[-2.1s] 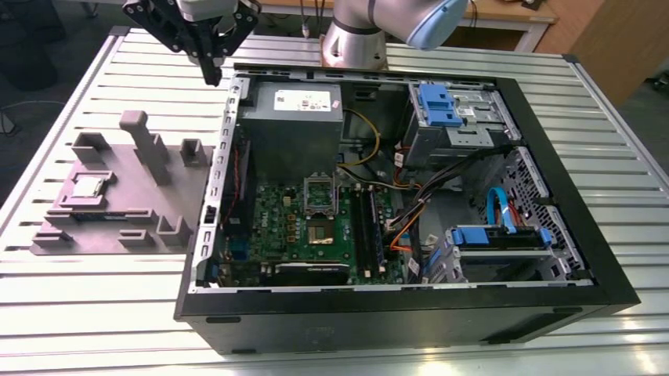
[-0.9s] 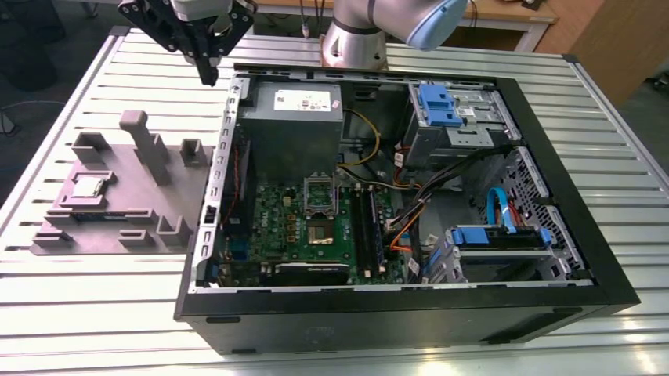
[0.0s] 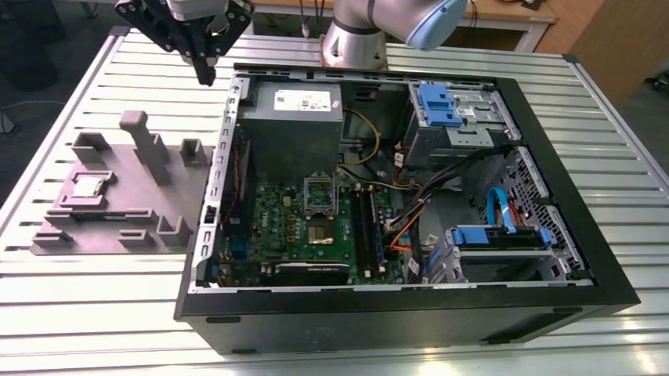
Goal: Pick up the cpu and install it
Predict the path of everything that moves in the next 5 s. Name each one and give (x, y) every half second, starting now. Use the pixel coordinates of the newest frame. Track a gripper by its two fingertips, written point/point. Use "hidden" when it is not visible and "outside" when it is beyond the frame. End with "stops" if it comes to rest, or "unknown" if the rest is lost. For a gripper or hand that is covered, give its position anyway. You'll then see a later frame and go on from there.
gripper: (211, 87)/(211, 87) (210, 87)/(209, 87) (208, 87)/(208, 87) (206, 87)/(206, 87) (205, 87)/(205, 87) (204, 87)/(203, 87) (202, 87)/(202, 87) (201, 87)/(201, 87) (196, 87)/(196, 87) stops

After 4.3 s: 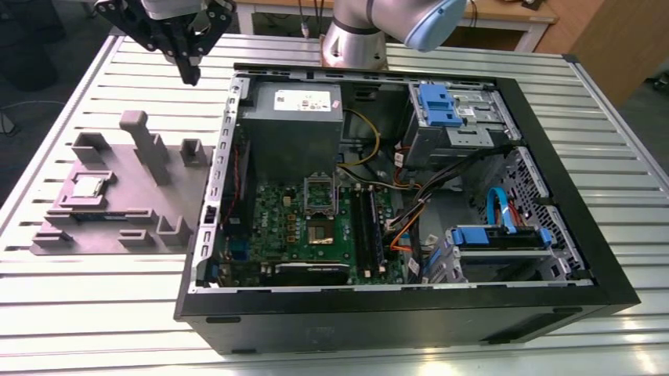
gripper: (196, 87)/(196, 87) (195, 87)/(195, 87) (191, 87)/(190, 87) (187, 87)/(187, 87) (185, 87)/(185, 87) (185, 87)/(185, 87) (183, 87)/(183, 87) (182, 87)/(182, 87) stops

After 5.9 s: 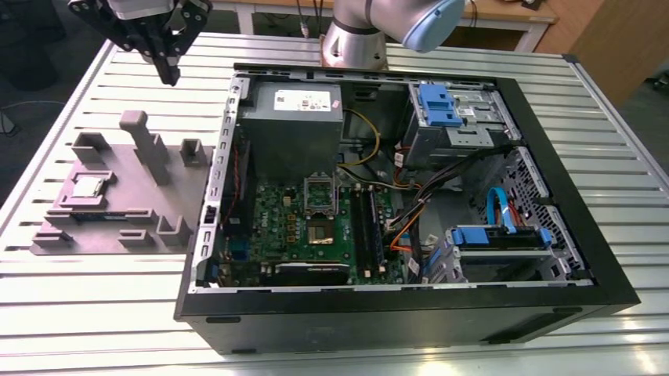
gripper: (176, 88)/(175, 88) (171, 89)/(171, 89) (170, 89)/(169, 89) (168, 89)/(168, 89) (168, 89)/(167, 89) (166, 89)/(166, 89) stops

